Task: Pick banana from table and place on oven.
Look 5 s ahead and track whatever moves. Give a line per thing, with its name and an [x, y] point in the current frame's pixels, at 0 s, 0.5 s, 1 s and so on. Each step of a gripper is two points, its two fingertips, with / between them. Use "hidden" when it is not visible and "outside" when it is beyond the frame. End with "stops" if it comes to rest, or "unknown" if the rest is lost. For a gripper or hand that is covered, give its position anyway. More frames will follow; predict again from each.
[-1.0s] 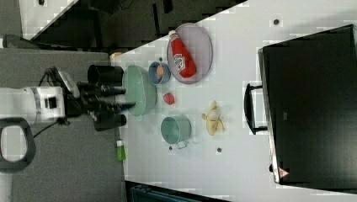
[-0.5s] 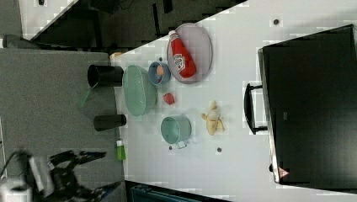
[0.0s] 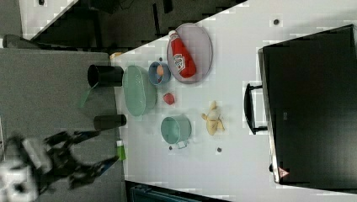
peeled plush banana: [213, 118] [213, 118] [213, 118] [213, 118] [214, 113] [216, 107] [215, 107] [215, 107] [215, 107] [215, 107] hidden
black robot gripper: [119, 158]/[100, 133] [163, 139]/[148, 119] [200, 126]/[187, 110] [215, 129]/[201, 113] [213, 126]/[204, 116] [209, 122]/[205, 119] [181, 130]/[176, 124] [153, 137]/[148, 130] [145, 146]/[139, 136] [246, 165]/[236, 142] [289, 162]/[279, 140]

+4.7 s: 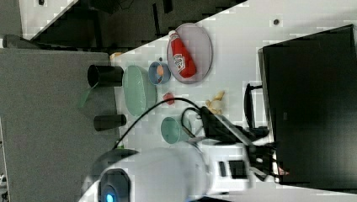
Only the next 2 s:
black robot gripper: [290, 173]/[279, 145] [288, 153]/[279, 136] [287, 134]/[279, 126] [240, 129]/[223, 119] [185, 136]/[157, 116]

